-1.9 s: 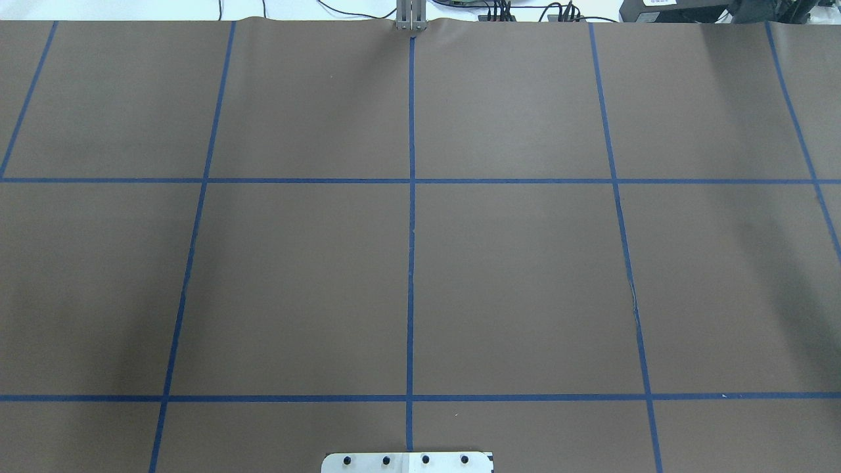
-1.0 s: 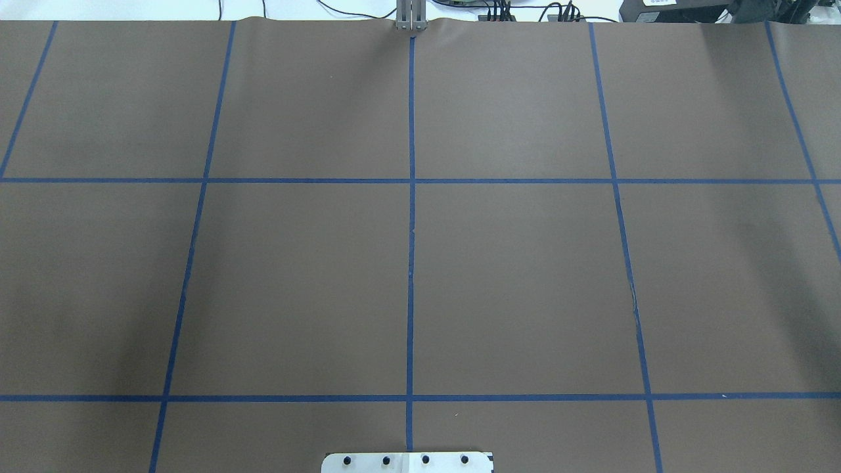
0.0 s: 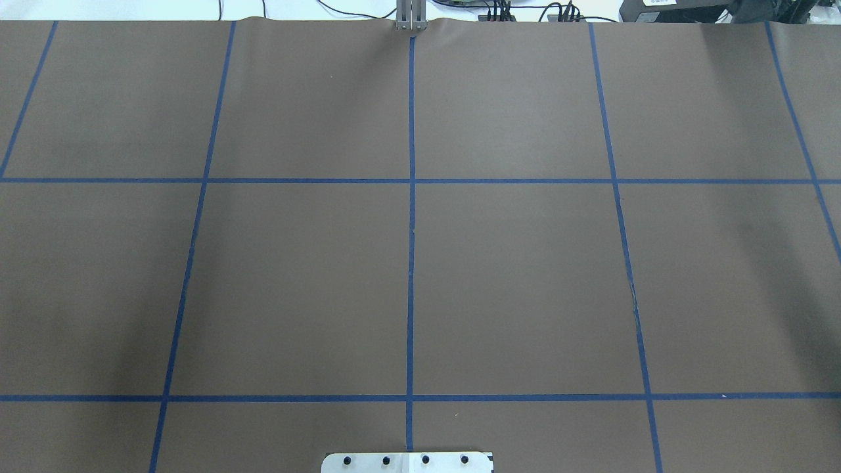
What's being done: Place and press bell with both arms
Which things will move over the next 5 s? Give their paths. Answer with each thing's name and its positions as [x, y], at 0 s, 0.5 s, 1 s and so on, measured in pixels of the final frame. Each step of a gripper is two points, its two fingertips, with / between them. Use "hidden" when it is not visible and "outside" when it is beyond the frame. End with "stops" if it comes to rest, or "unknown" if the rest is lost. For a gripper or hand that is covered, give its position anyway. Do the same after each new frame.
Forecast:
robot's right gripper: outside outside outside outside outside [834, 186]/outside [831, 188]/outside stops

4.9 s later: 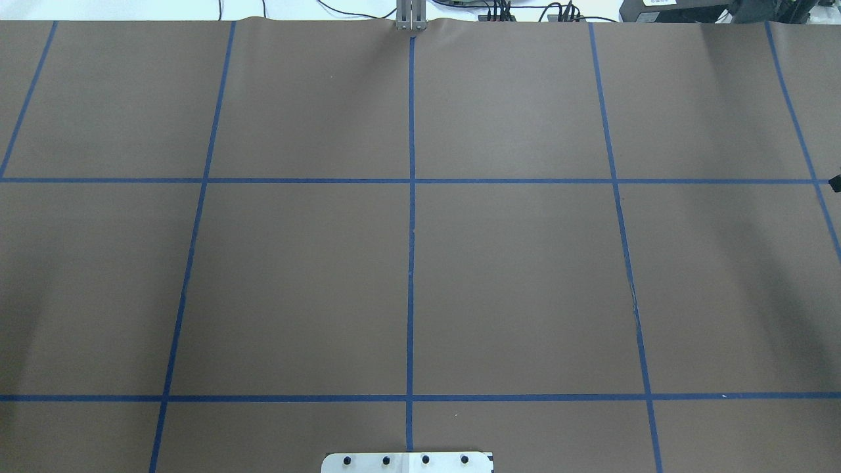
light blue bell: hidden hidden hidden hidden [20, 378] [93, 307] [254, 232] [345, 229] [409, 236] [410, 246] [411, 250]
robot's left gripper: outside outside outside outside outside [77, 303]/[111, 305] [233, 221]/[271, 221] [358, 220]/[393, 216] [392, 233]/[425, 229] [393, 242]/[425, 238] [394, 247]/[427, 243]
robot's right gripper: [826, 191]/outside [824, 192]/outside [820, 192]/outside [819, 192]/outside [817, 195]/outside [816, 195]/outside [811, 198]/outside stops

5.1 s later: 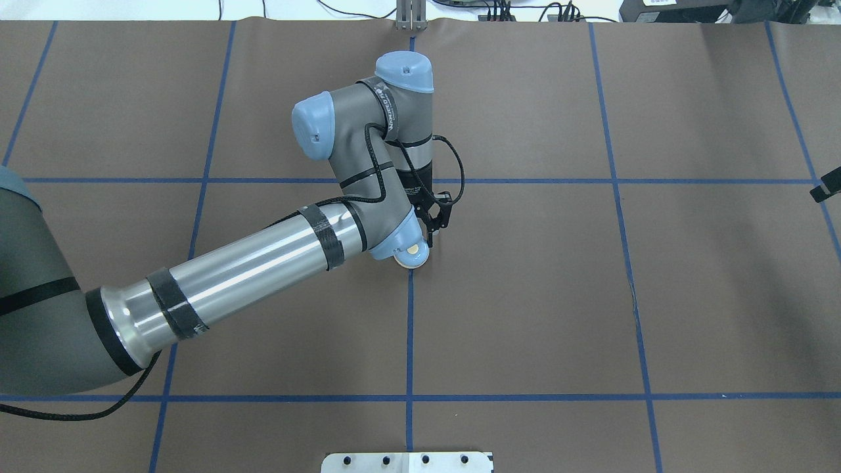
robot's left gripper: [394, 248]/[427, 244] [396, 250]/[428, 247] [394, 245]/[436, 241] [387, 196]/[438, 188] [305, 148]/[357, 141] [156, 147]/[206, 153] [89, 154]/[141, 165] [79, 157]/[132, 170] [77, 155]/[129, 168] [73, 158]/[126, 171] [64, 165]/[117, 179]
robot's right gripper: [808, 201]/outside [808, 201]/outside [807, 199]/outside [776, 188]/[817, 178] [630, 181]/[673, 182] [491, 224]/[511, 226] [401, 245]/[401, 245] [402, 243]/[402, 243] [409, 243]/[409, 243] [410, 231]/[410, 231] [495, 196]/[495, 196]

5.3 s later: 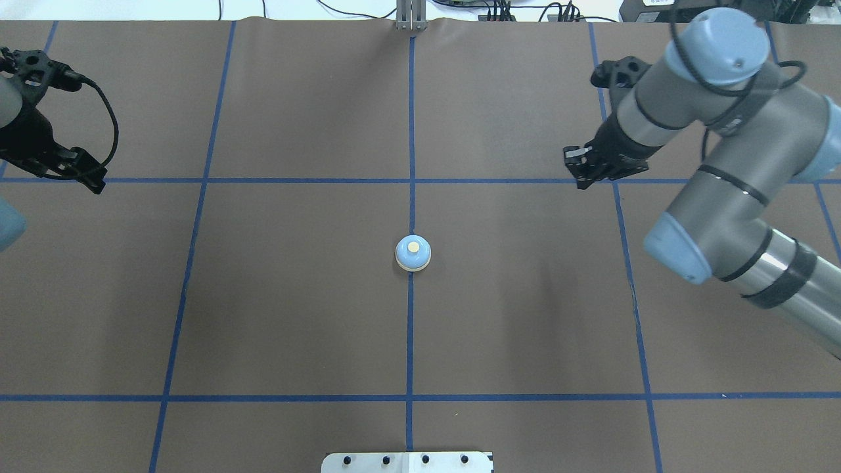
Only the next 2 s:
robot's left gripper: [45, 173]/[98, 188] outside/[33, 192] outside outside outside
robot's right gripper: [578, 182]/[578, 182] [706, 170]/[742, 168] [825, 175]/outside outside outside

